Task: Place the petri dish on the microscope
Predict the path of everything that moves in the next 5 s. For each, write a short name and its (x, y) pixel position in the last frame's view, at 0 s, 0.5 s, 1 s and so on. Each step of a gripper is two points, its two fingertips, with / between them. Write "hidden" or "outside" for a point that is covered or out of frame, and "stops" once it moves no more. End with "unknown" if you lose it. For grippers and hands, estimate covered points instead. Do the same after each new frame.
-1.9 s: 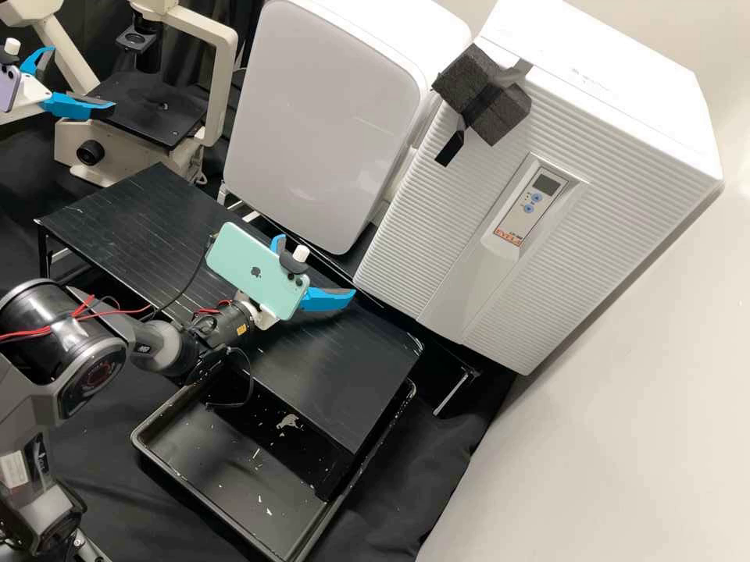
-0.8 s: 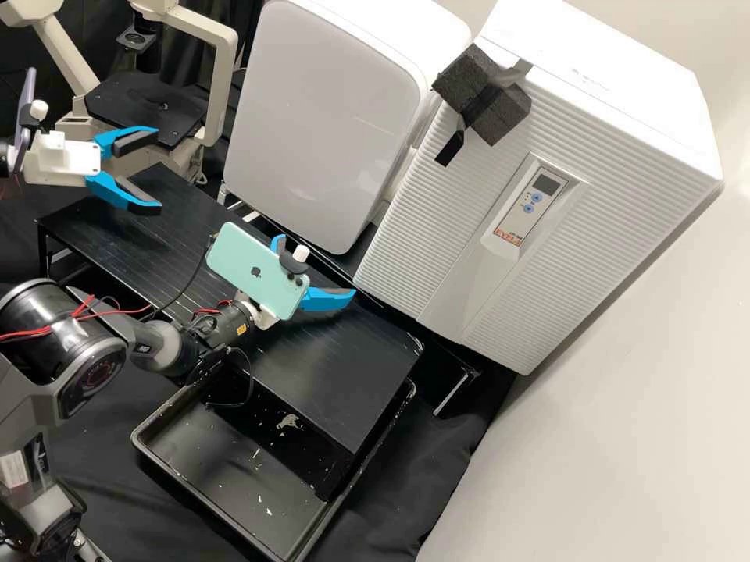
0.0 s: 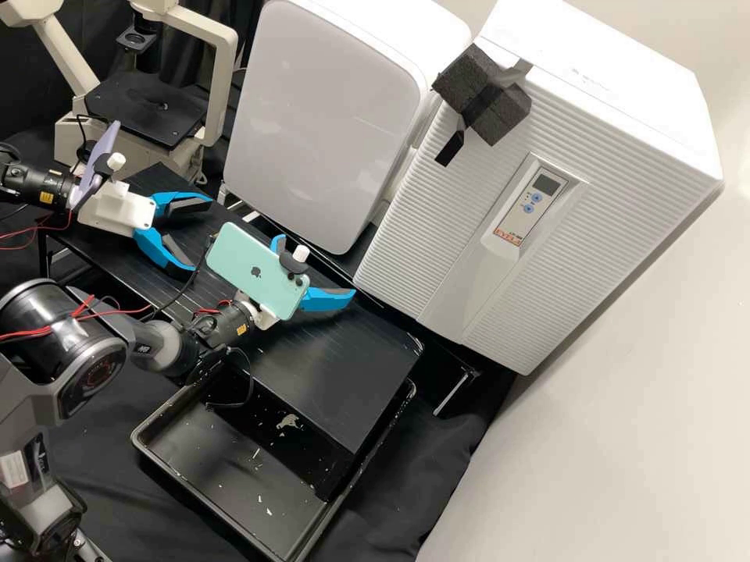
clear petri dish: hidden hidden hidden hidden hidden hidden hidden hidden (218, 234) (211, 227) (198, 215)
left gripper: (213, 200)/(197, 270) (225, 211)/(210, 279) (232, 216)/(216, 284) (239, 221)/(222, 289) (244, 224)/(227, 291) (248, 224)/(232, 288) (250, 226)/(237, 283) (251, 228)/(239, 278) (238, 215)/(223, 263) (222, 197)/(210, 244) (208, 183)/(206, 229)

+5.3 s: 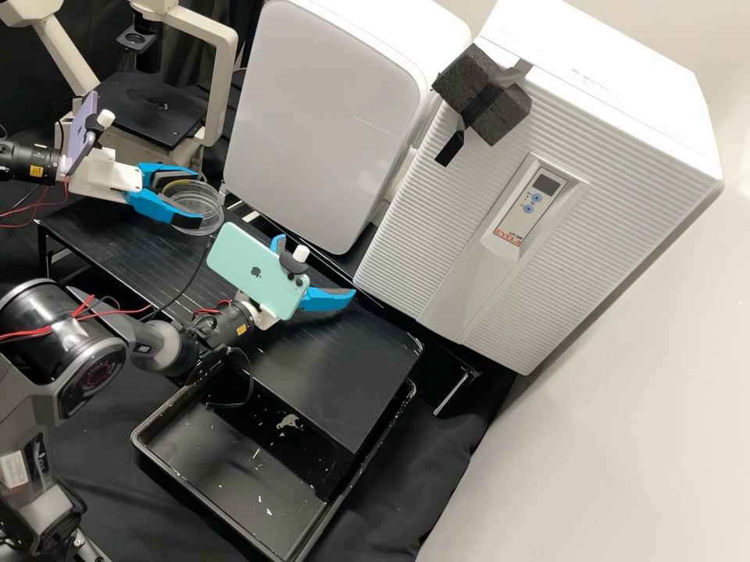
clear petri dish: (191, 207) (195, 208) (196, 212) (196, 213) (196, 214) (196, 214) (196, 214) (196, 214) (197, 213) (192, 209) (173, 172)
left gripper: (200, 174)/(204, 219) (204, 176)/(209, 220) (205, 183)/(209, 227) (205, 183)/(207, 230) (204, 183)/(206, 234) (200, 178)/(202, 241) (200, 177)/(202, 241) (203, 180)/(205, 237) (206, 183)/(208, 233) (201, 180)/(204, 228) (177, 144)/(188, 188)

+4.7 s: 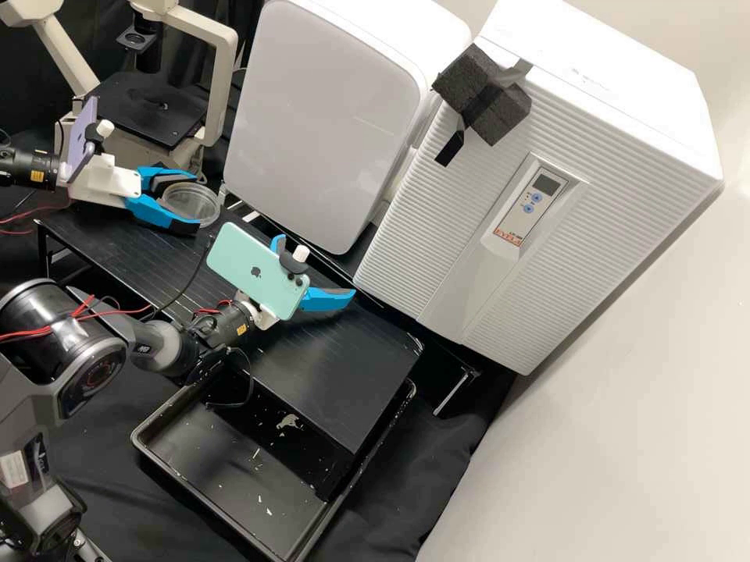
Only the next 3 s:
clear petri dish: (189, 206) (163, 149) (137, 116) (143, 101) (148, 96) stops
left gripper: (198, 177)/(200, 225) (163, 122)/(180, 164) (131, 91)/(159, 128) (135, 78)/(168, 112) (138, 73)/(173, 109) (130, 70)/(171, 113) (115, 67)/(164, 117)

